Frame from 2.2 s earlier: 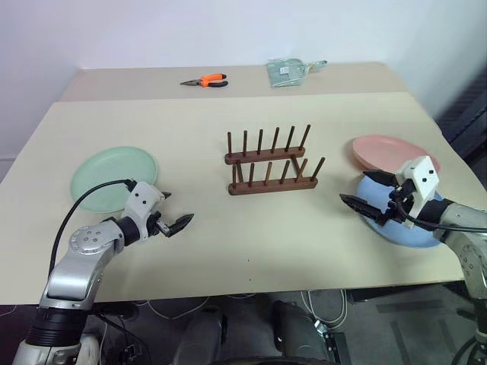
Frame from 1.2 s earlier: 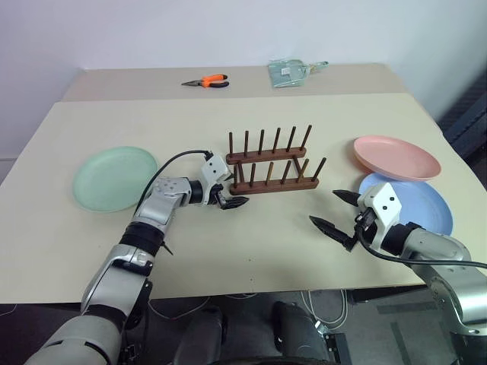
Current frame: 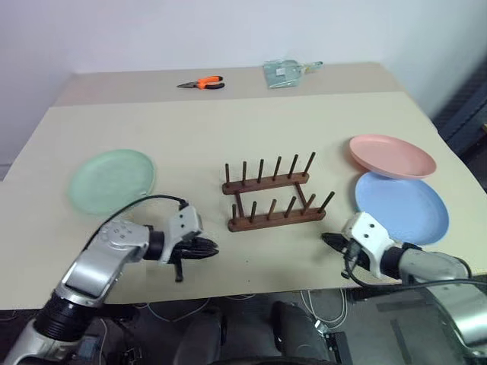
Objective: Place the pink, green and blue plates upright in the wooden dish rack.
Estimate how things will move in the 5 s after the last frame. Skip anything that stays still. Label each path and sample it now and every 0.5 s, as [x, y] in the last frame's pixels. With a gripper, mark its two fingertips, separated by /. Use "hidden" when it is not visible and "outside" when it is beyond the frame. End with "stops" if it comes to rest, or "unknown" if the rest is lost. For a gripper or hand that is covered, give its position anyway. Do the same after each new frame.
wooden dish rack: [275, 196] [280, 175] [278, 167] stops
pink plate: [396, 157] [396, 157] [396, 157] [399, 152] [395, 105] [359, 76] [328, 129] [323, 138] stops
green plate: [116, 179] [116, 179] [116, 179] [116, 179] [116, 179] [116, 179] [116, 179] [116, 179] [106, 171] [147, 125] [207, 102]
left gripper: [218, 246]/[219, 251] [240, 208]/[243, 214] [246, 206]/[250, 212] [251, 212]/[255, 218] [252, 211]/[256, 218] [250, 209]/[254, 215] [248, 210]/[254, 218] [132, 176]/[143, 181] [90, 186]/[96, 191] [110, 133]/[114, 133] [160, 95]/[164, 93]
right gripper: [323, 234]/[321, 236] [314, 200]/[312, 203] [365, 178]/[353, 191] [402, 168]/[389, 181] [390, 136]/[384, 140] [353, 107]/[348, 110] [343, 126]/[326, 134] [362, 74]/[333, 115] [297, 120]/[280, 168] [262, 131]/[251, 179] [245, 136]/[243, 159]

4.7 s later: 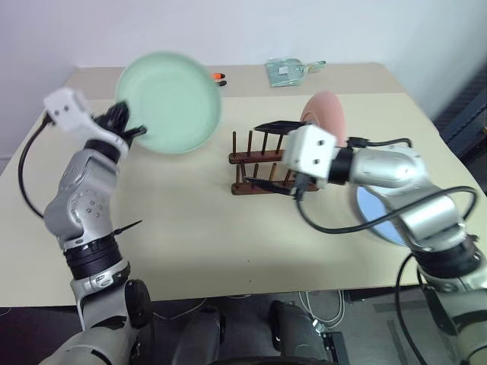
green plate: [169, 103] [233, 102] [251, 60] [264, 89] [277, 117] [287, 140] stops
blue plate: [405, 209] [405, 209] [405, 209] [405, 209] [405, 209] [405, 209] [390, 131] [374, 53] [308, 31] [283, 74] [259, 116]
left gripper: [122, 104]/[126, 102] [185, 88]/[189, 87] [75, 71]/[106, 60] [136, 115]/[161, 115] [198, 158]/[217, 170] [247, 194]/[262, 215] [246, 194]/[261, 215] [246, 194]/[260, 215] [241, 194]/[254, 214] [234, 194]/[247, 214] [227, 194]/[241, 214]
right gripper: [253, 129]/[244, 178] [240, 141]/[242, 147] [256, 105]/[247, 112] [302, 92]/[283, 106] [348, 78]/[320, 100] [390, 119]/[354, 148] [376, 77]/[348, 96] [363, 35]/[342, 45] [315, 13]/[295, 19] [305, 30]/[282, 47] [295, 48]/[269, 74]

